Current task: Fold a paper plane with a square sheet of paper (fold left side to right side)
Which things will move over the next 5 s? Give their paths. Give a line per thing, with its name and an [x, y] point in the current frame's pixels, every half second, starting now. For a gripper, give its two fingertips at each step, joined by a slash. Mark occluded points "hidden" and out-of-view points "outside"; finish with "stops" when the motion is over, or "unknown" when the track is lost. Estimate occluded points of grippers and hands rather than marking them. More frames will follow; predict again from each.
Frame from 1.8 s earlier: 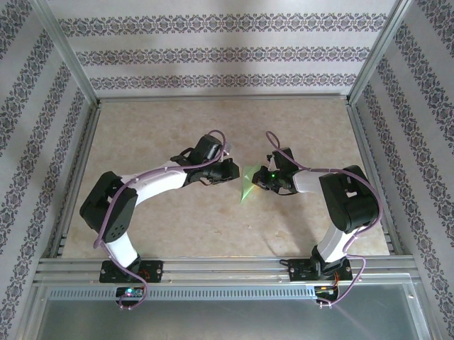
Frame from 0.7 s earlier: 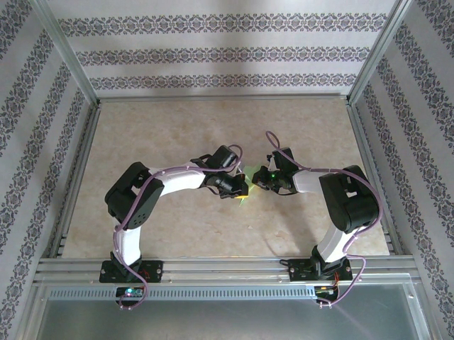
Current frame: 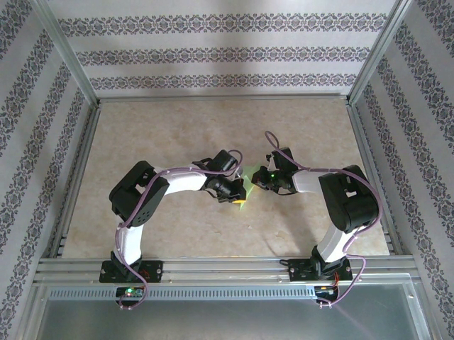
robot's right gripper: [252, 182]/[253, 182] [252, 182]/[252, 182] [253, 182]/[253, 183] [253, 182]/[253, 182] [247, 188]/[247, 189] [247, 188]/[247, 188] [250, 184]/[250, 184] [258, 177]/[258, 177] [266, 167]/[266, 168] [273, 157]/[274, 157] [253, 182]/[253, 182]

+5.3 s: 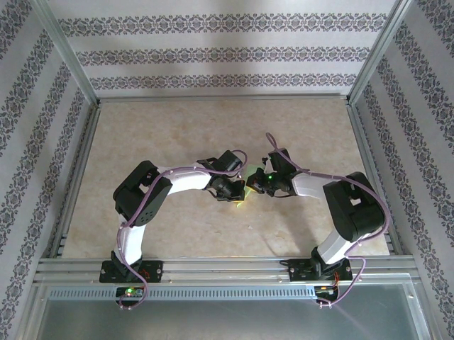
robot's left gripper: [242, 201]/[242, 201] [242, 199]/[243, 199] [244, 201]/[244, 201] [243, 203]/[243, 202] [242, 202]/[242, 202] [242, 204]/[242, 204] [241, 205]/[241, 205] [239, 210]/[239, 210] [234, 215]/[234, 215] [240, 203]/[240, 203] [239, 205]/[239, 205]

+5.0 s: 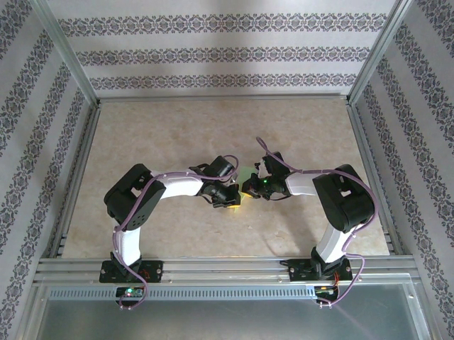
robot's left gripper: [239, 205]/[239, 205] [239, 205]/[239, 205] [238, 205]/[239, 205] [237, 205]/[237, 205] [237, 204]/[238, 204] [236, 185]/[243, 184] [200, 171]/[214, 171] [179, 176]/[196, 174] [175, 178]/[193, 177] stops
robot's right gripper: [242, 192]/[242, 192] [242, 185]/[242, 185] [239, 194]/[240, 194] [239, 196]/[240, 196] [249, 186]/[250, 186] [259, 173]/[272, 180] [255, 172]/[277, 181] [241, 171]/[265, 177] [240, 172]/[257, 177] [245, 176]/[257, 180] [249, 182]/[256, 184]

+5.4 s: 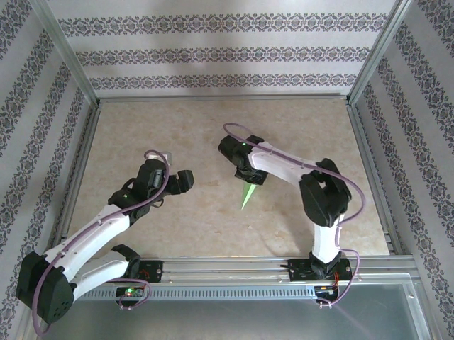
green folded paper plane: [250, 183] [248, 173] [246, 163] [244, 156] [240, 158] [237, 161] [234, 173] [235, 179] stops
robot's left gripper: [171, 178]/[190, 176] [179, 171]/[190, 164] [201, 168]/[207, 162] [217, 162]/[222, 157] [222, 164]/[227, 159] [225, 162]/[225, 162] [224, 168]/[224, 168] [226, 178]/[227, 178] stops
robot's right gripper: [256, 178]/[256, 178] [259, 169]/[259, 169] [259, 156]/[260, 156] [253, 156]/[253, 156] [247, 160]/[247, 160] [245, 160]/[245, 161] [246, 167]/[253, 172] [239, 185]/[251, 186] [233, 191]/[245, 194] [233, 193]/[243, 195] [233, 190]/[246, 193]

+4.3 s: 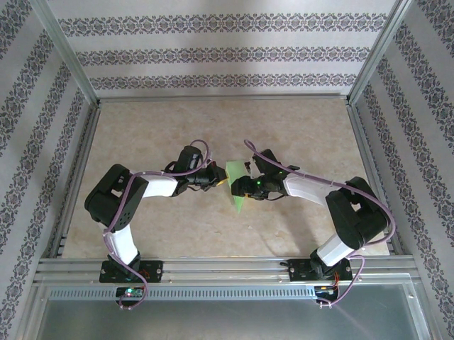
green folded paper plane: [237, 182] [237, 182] [237, 182] [237, 182] [237, 184] [236, 180] [234, 167] [232, 154] [233, 151] stops
robot's left gripper: [228, 177]/[228, 177] [228, 177]/[228, 177] [228, 177]/[228, 177] [229, 178]/[229, 178] [230, 178]/[230, 178] [229, 180]/[229, 180] [223, 178]/[228, 175] [180, 167]/[191, 163] [173, 181]/[185, 177] stops
robot's right gripper: [233, 193]/[243, 195] [233, 193]/[245, 195] [234, 190]/[246, 193] [236, 192]/[244, 194] [235, 192]/[241, 194] [233, 194]/[238, 194] [237, 190]/[238, 190] [232, 159]/[233, 159] [234, 154]/[235, 154] [234, 158]/[236, 158] [232, 158]/[241, 158]

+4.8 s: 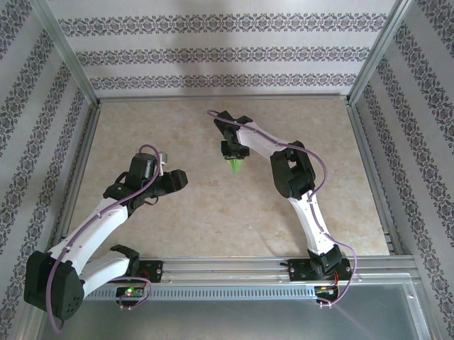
robot's left gripper: [174, 182]/[186, 179] [173, 183]/[185, 179] [172, 182]/[184, 179] [165, 180]/[181, 174] [128, 167]/[152, 157] [115, 165]/[141, 157] [115, 161]/[141, 154] [115, 159]/[141, 152] [114, 160]/[140, 154] [114, 162]/[140, 156] [115, 174]/[141, 168]
robot's right gripper: [233, 158]/[238, 158] [233, 157]/[242, 158] [234, 157]/[243, 157] [236, 148]/[251, 148] [275, 148]/[302, 149] [310, 162]/[336, 167] [305, 158]/[329, 162] [303, 152]/[328, 155] [298, 156]/[322, 159] stops

